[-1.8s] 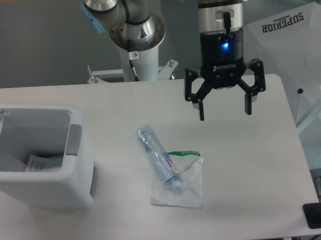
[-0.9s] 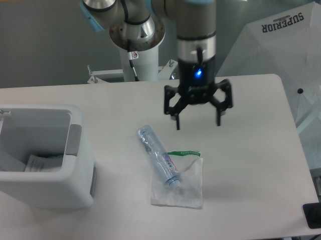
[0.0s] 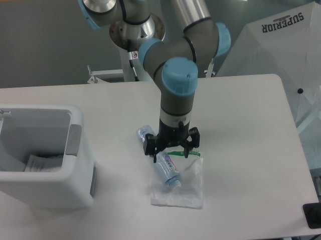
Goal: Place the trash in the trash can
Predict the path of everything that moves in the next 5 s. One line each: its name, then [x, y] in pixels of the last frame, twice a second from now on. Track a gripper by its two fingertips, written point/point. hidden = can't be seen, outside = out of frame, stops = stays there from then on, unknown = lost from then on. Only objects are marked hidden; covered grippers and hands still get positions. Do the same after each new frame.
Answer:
gripper: [185, 155]/[156, 160] [185, 165]/[158, 171] [187, 170]/[160, 177] [187, 175]/[160, 183] [186, 176]/[160, 184] [185, 176]/[160, 184] [186, 177]/[160, 184] [186, 177]/[162, 184] [184, 177]/[164, 183] stops

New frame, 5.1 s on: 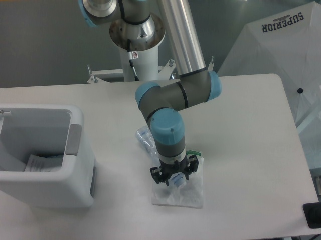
clear plastic bottle: [160, 157] [173, 161] [183, 162] [175, 153] [133, 137] [89, 140] [45, 151] [26, 159] [37, 162] [48, 165] [49, 166]
gripper: [185, 178]/[167, 184] [209, 184]/[188, 193] [223, 183]/[197, 193] [226, 166]/[195, 177] [177, 144]/[139, 152] [90, 153]/[50, 155] [43, 175]/[4, 173] [33, 181]/outside [41, 158]/outside [169, 143]/[129, 152] [218, 133]/[190, 145]

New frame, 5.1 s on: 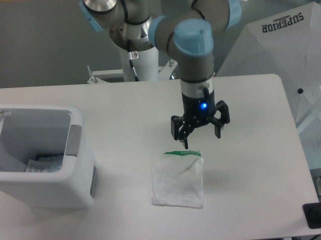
white plastic bag with green strip: [178, 179] [178, 179] [178, 179] [178, 179] [178, 179] [178, 179] [178, 179] [179, 180] [180, 179] [186, 179] [180, 174]
gripper: [218, 135]/[189, 145] [215, 150]/[187, 156] [217, 154]/[190, 159] [206, 155]/[180, 156] [204, 159]/[178, 159] [204, 160]/[178, 160] [204, 161]/[178, 161] [199, 162]/[182, 162] [189, 161]/[189, 161] [190, 156]/[190, 156] [177, 147]/[177, 147]

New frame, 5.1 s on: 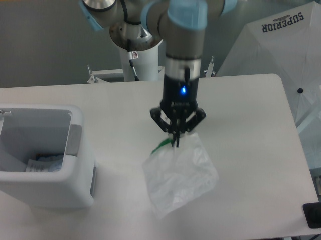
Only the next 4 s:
white plastic bag with green strip: [180, 173] [125, 139] [50, 126] [30, 127] [24, 136] [20, 144] [23, 152] [40, 159] [49, 163]
gripper: [175, 144]/[175, 144] [139, 112]/[139, 112] [69, 113]/[69, 113] [42, 121]/[42, 121] [37, 127]/[37, 127] [28, 136]/[28, 136] [28, 137]/[19, 129] [37, 129]/[7, 106] [103, 121]/[65, 105]

